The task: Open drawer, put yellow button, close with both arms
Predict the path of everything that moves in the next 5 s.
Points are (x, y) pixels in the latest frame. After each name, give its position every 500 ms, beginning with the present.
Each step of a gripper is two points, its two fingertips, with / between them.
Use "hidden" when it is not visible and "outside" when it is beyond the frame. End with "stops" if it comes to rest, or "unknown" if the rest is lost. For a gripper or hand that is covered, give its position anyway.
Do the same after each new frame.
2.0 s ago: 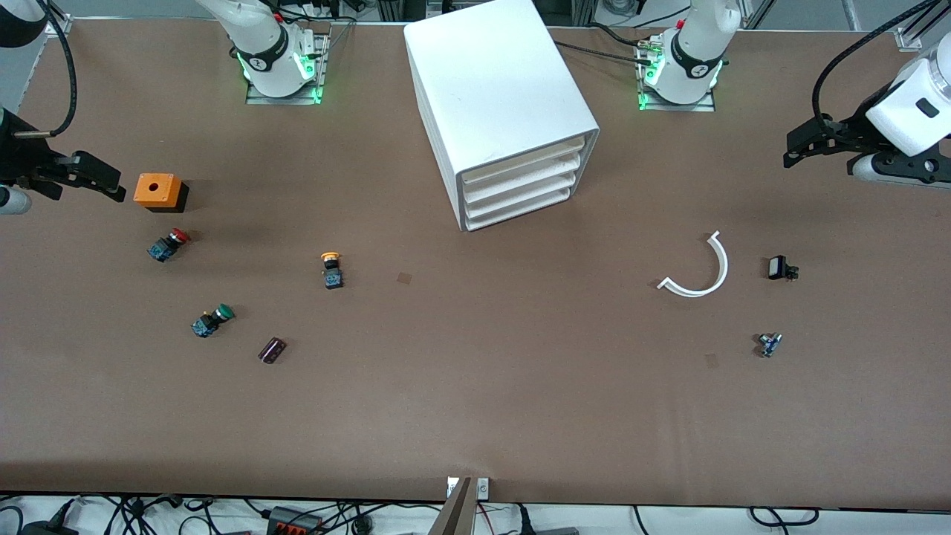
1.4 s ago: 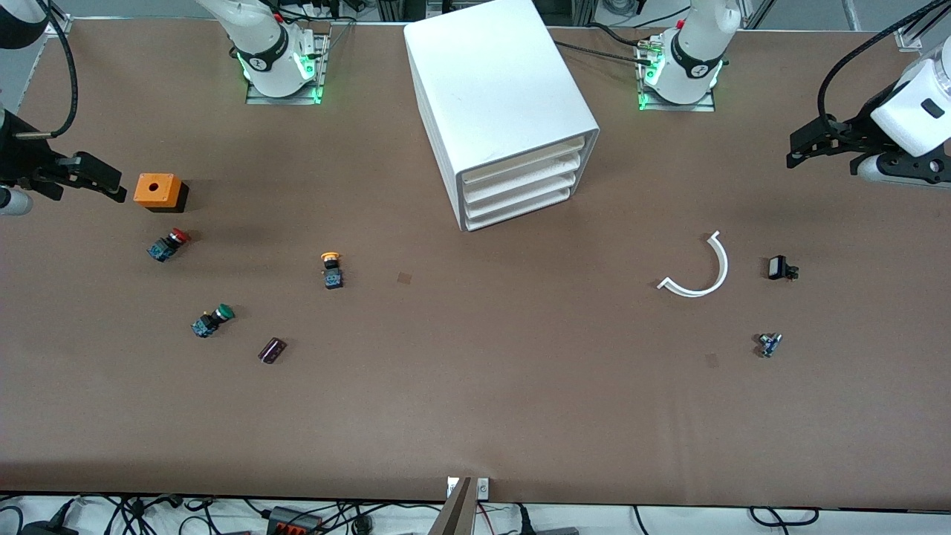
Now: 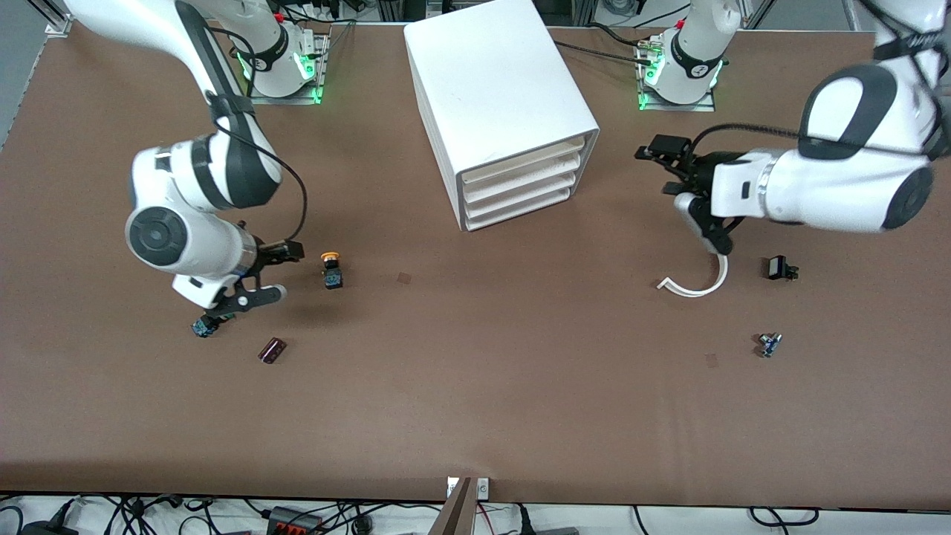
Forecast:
yellow push button: (331, 269) (331, 269) (331, 269) (331, 269) (332, 270) (332, 275) (343, 274) (375, 265) (458, 243) (465, 245) (490, 236)
white drawer cabinet: (501, 113) (501, 113) (501, 113) (501, 113) (501, 113) (501, 113) (504, 116) (511, 125) (515, 131) stops
white drawer: (504, 107) (504, 107) (504, 107) (504, 107) (504, 107) (505, 110) (513, 128) (528, 161) (535, 173) (536, 180) (538, 188)
robot's left gripper: (636, 154)/(660, 187) (591, 180)/(596, 207) (564, 161)/(562, 184) (543, 154)/(538, 166) (542, 150)/(538, 157) (543, 151)/(541, 155) (551, 172)/(549, 175) (566, 209)/(565, 212) (573, 222)/(572, 225) (575, 228)/(575, 230) (581, 241)/(580, 245)
robot's right gripper: (249, 268)/(293, 258) (291, 284)/(331, 272) (304, 286)/(342, 274) (315, 281)/(350, 269) (325, 276)/(341, 271) (320, 290)/(337, 283) (324, 295)/(343, 287) (366, 286)/(387, 275) (445, 250)/(464, 237) (451, 251)/(471, 240) (477, 245)/(498, 234)

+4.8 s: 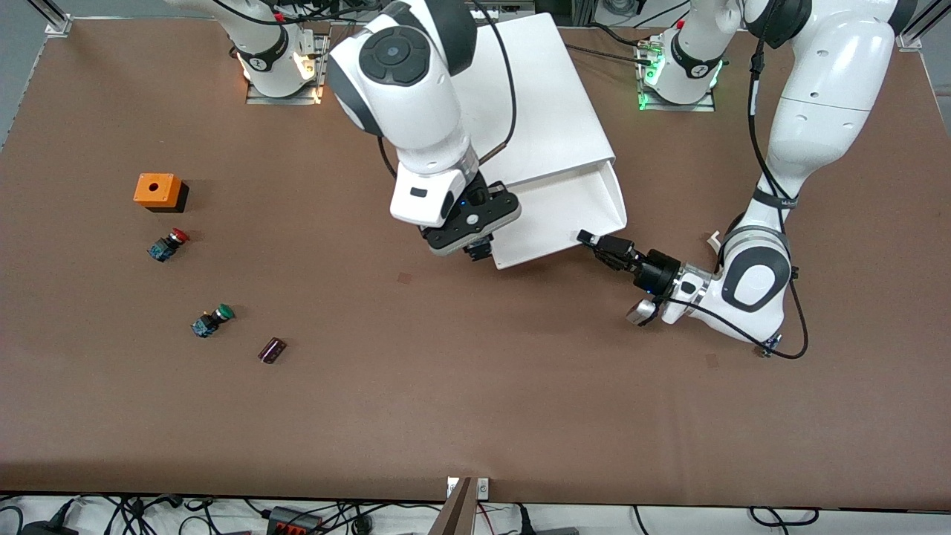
yellow push button: (477, 242) (511, 227) (539, 217) (536, 216) (531, 220) (528, 220) (528, 218) (528, 218) (528, 218) hidden hidden
white drawer: (538, 187) (539, 190) (539, 192) (539, 192) (539, 192) (539, 192) (539, 192) (539, 192) (539, 189) (530, 162) (522, 136)
robot's left gripper: (578, 235)/(578, 237) (597, 254)/(598, 258) (642, 254)/(666, 257) (707, 271)/(751, 273) (754, 271)/(811, 274) (791, 251)/(855, 252) (733, 274)/(790, 268) (596, 299)/(641, 284) (535, 288)/(579, 277) (529, 243)/(573, 234) (518, 215)/(561, 207)
robot's right gripper: (465, 249)/(486, 239) (486, 243)/(507, 232) (528, 223)/(547, 213) (522, 220)/(542, 211) (515, 222)/(538, 213) (508, 220)/(555, 205) (377, 249)/(432, 247) (212, 279)/(268, 281) (102, 269)/(159, 277) (37, 240)/(97, 243) (35, 214)/(96, 216)

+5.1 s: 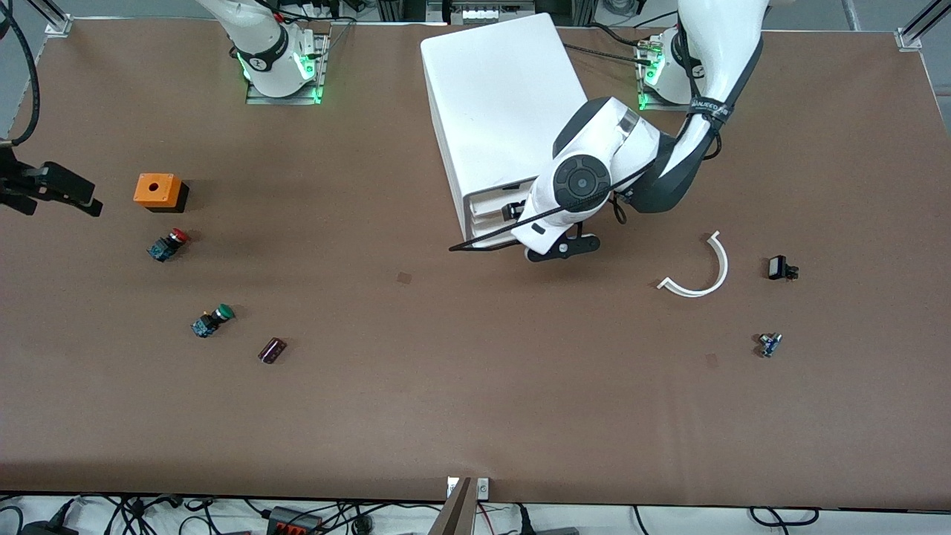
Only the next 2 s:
robot's left gripper: (516, 212)/(559, 204) (514, 204)/(557, 196) (592, 241)/(639, 237) (735, 241)/(790, 245) (793, 200)/(855, 204)
robot's right gripper: (37, 209)/(98, 211) (45, 187)/(105, 189) (47, 178)/(106, 181) stops

